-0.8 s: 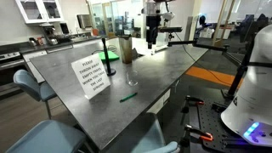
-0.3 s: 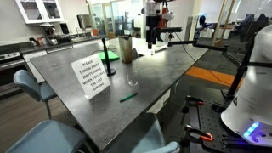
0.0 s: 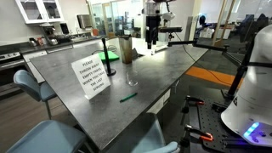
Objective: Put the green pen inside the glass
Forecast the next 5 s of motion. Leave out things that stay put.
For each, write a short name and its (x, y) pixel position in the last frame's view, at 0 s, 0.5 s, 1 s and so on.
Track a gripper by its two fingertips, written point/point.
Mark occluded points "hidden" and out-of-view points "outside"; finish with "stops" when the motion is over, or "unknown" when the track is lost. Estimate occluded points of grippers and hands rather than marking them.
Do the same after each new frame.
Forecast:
green pen: (128, 97) (128, 97) (128, 97) (128, 97) (128, 97) (128, 97) (128, 97) (128, 97) (128, 97) (130, 98) (129, 87)
gripper: (154, 45)/(149, 49) (153, 53)/(143, 57) (147, 66)/(134, 68) (145, 78)/(131, 78) (145, 81)/(131, 83) (145, 84)/(132, 83) (143, 90)/(130, 88) (141, 94)/(129, 91) (136, 95)/(130, 93) (133, 94)/(131, 93) (132, 84)/(131, 83)

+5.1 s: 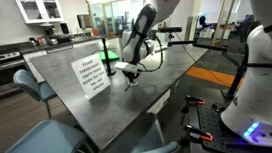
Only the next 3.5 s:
green pen: (129, 85) (130, 75) (130, 65) (131, 67) (131, 70) (131, 75) (131, 77) (131, 77)
gripper: (132, 82)/(131, 81) (131, 71)/(130, 70) (132, 58)/(131, 58) (133, 60)/(132, 60) (133, 61)/(131, 61) (134, 63)/(131, 64) (136, 63)/(127, 63) (136, 62)/(124, 62)

